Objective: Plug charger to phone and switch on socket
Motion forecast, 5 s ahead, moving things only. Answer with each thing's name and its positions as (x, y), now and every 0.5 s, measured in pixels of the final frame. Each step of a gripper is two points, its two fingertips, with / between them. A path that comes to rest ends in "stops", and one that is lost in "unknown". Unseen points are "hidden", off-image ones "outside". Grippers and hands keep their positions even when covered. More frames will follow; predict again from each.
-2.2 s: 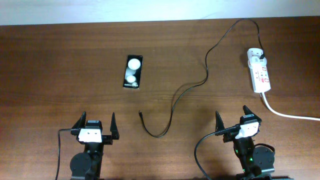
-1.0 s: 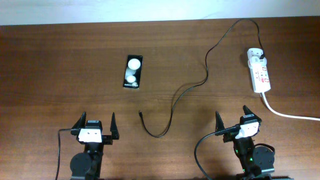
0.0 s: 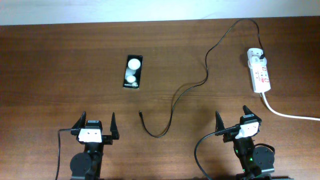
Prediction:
black smartphone: (133, 72) (133, 72) (133, 72) (133, 72) (133, 72) (133, 72) (133, 72) (133, 72) (133, 72) (134, 75) (132, 84)
robot's left gripper: (86, 113)/(113, 114) (80, 108)/(110, 110) (79, 73)/(114, 83) (99, 69)/(125, 73) (102, 70)/(127, 74) (106, 73)/(129, 76) (108, 78)/(131, 79) (118, 60)/(135, 60) (125, 69)/(145, 70) (126, 77)/(141, 78) (123, 90)/(144, 92)

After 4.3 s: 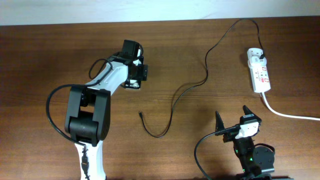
black smartphone: (134, 73) (133, 81) (131, 89) stops
robot's left gripper: (126, 73)/(143, 74) (124, 90)/(141, 92) (124, 90)/(144, 91) (124, 90)/(145, 91) (124, 90)/(145, 91) (125, 89)/(145, 91) (124, 92)/(144, 92) (125, 92)/(146, 92) (125, 91)/(146, 91) (125, 89)/(146, 89) (124, 89)/(144, 89)

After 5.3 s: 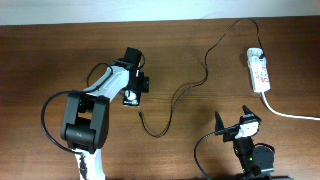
robot's left gripper: (124, 88)/(144, 88) (123, 90)/(142, 89) (123, 93)/(142, 91) (124, 98)/(141, 96) (124, 91)/(145, 89) (124, 90)/(145, 88) (124, 91)/(145, 90) (128, 90)/(144, 91) (128, 91)/(143, 91) (128, 92)/(143, 93) (129, 86)/(139, 82)

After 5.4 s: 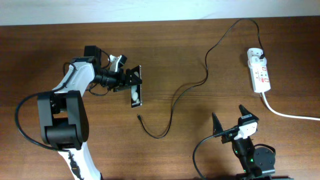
black smartphone: (136, 87) (136, 87) (137, 87) (137, 87) (138, 87) (139, 71) (135, 67) (133, 69) (134, 69) (131, 76) (138, 99)
robot's left gripper: (132, 85)/(140, 81) (132, 85)/(141, 81) (132, 85)/(141, 81) (132, 85)/(141, 81) (132, 85)/(141, 81) (139, 72)/(140, 72) (138, 66)/(138, 68) (137, 66)/(137, 67) (138, 66)/(138, 66) (133, 73)/(133, 73) (142, 113)/(142, 113)
robot's right gripper: (214, 113)/(239, 105) (223, 86)/(251, 82) (161, 84)/(176, 82) (133, 94)/(141, 91) (137, 96)/(139, 95) (141, 81)/(141, 81) (137, 79)/(137, 79) (135, 80)/(136, 80) (133, 82)/(139, 80) (168, 96)/(179, 97) (195, 95)/(216, 98)

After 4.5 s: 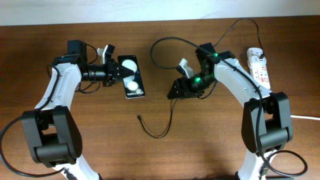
black smartphone: (131, 76) (139, 100) (147, 112) (152, 118) (152, 118) (154, 117) (157, 115) (161, 94) (137, 89) (131, 89) (125, 91)
robot's left gripper: (133, 73)/(133, 73) (143, 115)/(143, 115) (160, 115)/(160, 115) (161, 116)/(161, 116) (161, 116)/(161, 116) (161, 116)/(161, 116) (161, 114)/(161, 114) (164, 89)/(164, 89) (134, 86)/(134, 86) (134, 86)/(134, 86) (117, 88)/(117, 88)
robot's right gripper: (169, 97)/(180, 97) (195, 95)/(216, 98) (195, 94)/(217, 97) (195, 94)/(217, 97) (195, 94)/(217, 97) (195, 94)/(217, 97) (195, 94)/(217, 97) (195, 94)/(217, 97) (195, 94)/(217, 97) (191, 94)/(212, 97) (140, 117)/(157, 109)

